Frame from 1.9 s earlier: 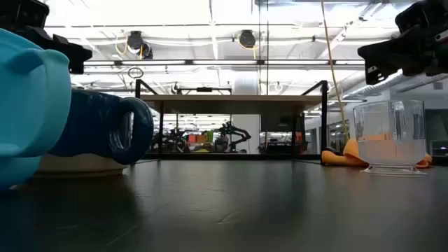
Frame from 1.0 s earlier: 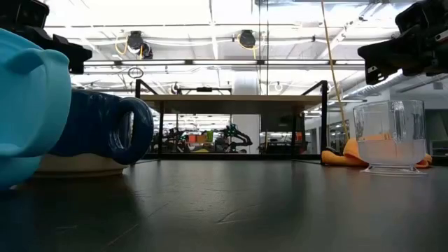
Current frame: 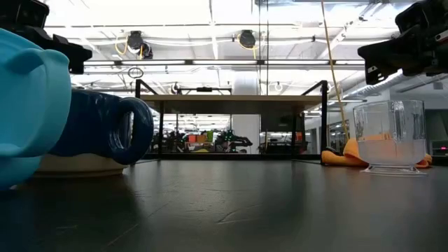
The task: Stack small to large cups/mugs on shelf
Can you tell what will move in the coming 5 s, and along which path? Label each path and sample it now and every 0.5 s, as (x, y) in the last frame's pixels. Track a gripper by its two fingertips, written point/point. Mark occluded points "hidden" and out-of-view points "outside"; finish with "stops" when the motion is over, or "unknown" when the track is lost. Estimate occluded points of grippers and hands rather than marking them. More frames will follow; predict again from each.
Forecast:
left gripper: (92, 53)/(90, 56) (92, 53)/(90, 56) (92, 53)/(90, 56) (92, 53)/(90, 56) (92, 44)/(91, 47) (91, 33)/(91, 36) (89, 30)/(88, 33) (86, 27)/(86, 30) (86, 20)/(85, 23) (87, 10)/(87, 14) (95, 3)/(94, 5)

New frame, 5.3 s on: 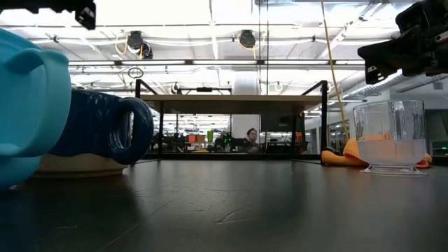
left gripper: (105, 0)/(104, 0) (138, 11)/(137, 14) (132, 34)/(131, 36) (141, 42)/(139, 44) (133, 53)/(134, 53) (125, 64)/(128, 62) (107, 72)/(111, 70) (101, 77)/(105, 74) (109, 79)/(113, 76) (113, 82)/(117, 79) (111, 84)/(115, 82)
right gripper: (358, 50)/(359, 54) (358, 50)/(359, 54) (356, 57)/(358, 61) (356, 59)/(358, 62) (356, 59)/(358, 62) (356, 59)/(358, 62) (356, 59)/(358, 62) (356, 59)/(358, 62) (356, 60)/(357, 64) (355, 62)/(357, 65) (355, 64)/(357, 67)

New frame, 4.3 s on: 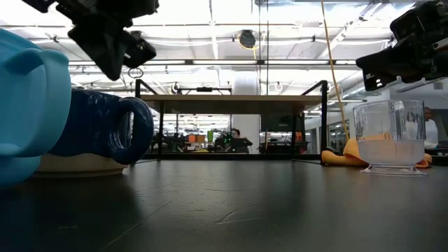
dark blue ceramic mug with beige base: (84, 133) (84, 133) (84, 133) (84, 133) (84, 133) (84, 133) (84, 133) (84, 133) (84, 133) (77, 132) (66, 130)
left gripper: (114, 80)/(118, 78) (112, 83)/(115, 81) (109, 86)/(113, 84) (105, 83)/(122, 89) (103, 80)/(129, 93) (105, 78)/(130, 92) (101, 78)/(127, 93) (95, 89)/(120, 102) (94, 99)/(116, 109) (92, 106)/(109, 113) (90, 111)/(100, 115)
right gripper: (356, 61)/(357, 64) (355, 63)/(357, 67) (355, 65)/(356, 69) (355, 65)/(356, 69) (362, 60)/(363, 64) (390, 37)/(389, 42) (389, 30)/(388, 34) stops

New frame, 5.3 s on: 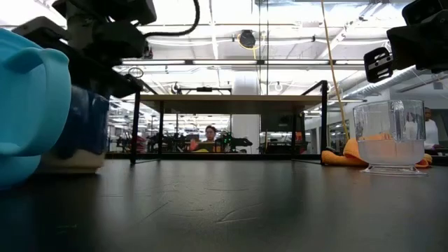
dark blue ceramic mug with beige base: (59, 129) (73, 109) (90, 89) (119, 69) (135, 59) (147, 52) (169, 34) (177, 43) (186, 52) (184, 57) (183, 62)
left gripper: (88, 114)/(95, 116) (91, 91)/(97, 94) (99, 68)/(106, 72) (128, 51)/(134, 53) (141, 43)/(146, 45) (151, 38)/(156, 40) (170, 24)/(174, 25) (176, 34)/(180, 35) (183, 44)/(186, 45) (183, 50)/(187, 50) (183, 55)/(187, 55)
right gripper: (389, 30)/(388, 35) (389, 30)/(388, 35) (389, 31)/(388, 36) (389, 33)/(388, 38) (389, 32)/(388, 37) (389, 32)/(388, 37) (389, 31)/(388, 36) (385, 34)/(384, 38) (381, 36)/(381, 40) (377, 35)/(377, 39) (373, 35)/(373, 39)

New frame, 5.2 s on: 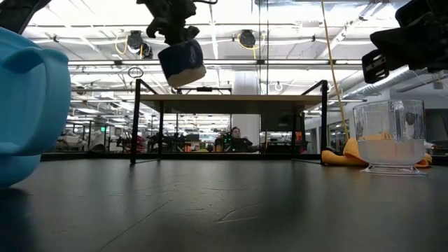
dark blue ceramic mug with beige base: (182, 64) (181, 71) (180, 75) (178, 76) (177, 77) (178, 77) (179, 77) (181, 77) (184, 78) stops
left gripper: (183, 57)/(188, 57) (184, 66)/(188, 66) (183, 70)/(187, 70) (181, 71)/(186, 71) (180, 72)/(184, 72) (180, 72)/(185, 72) (182, 73)/(186, 73) (184, 73)/(188, 73) stops

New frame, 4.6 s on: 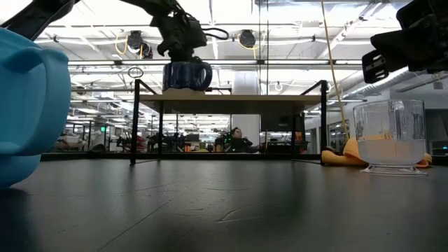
left gripper: (186, 76)/(190, 75) (185, 75)/(190, 74) (184, 75)/(191, 74) (185, 73)/(192, 72) (185, 67)/(193, 66) (181, 65)/(188, 64) (182, 56)/(185, 53) (181, 45)/(183, 42) (173, 34)/(175, 32) (148, 21)/(150, 19) (173, 50)/(174, 47)

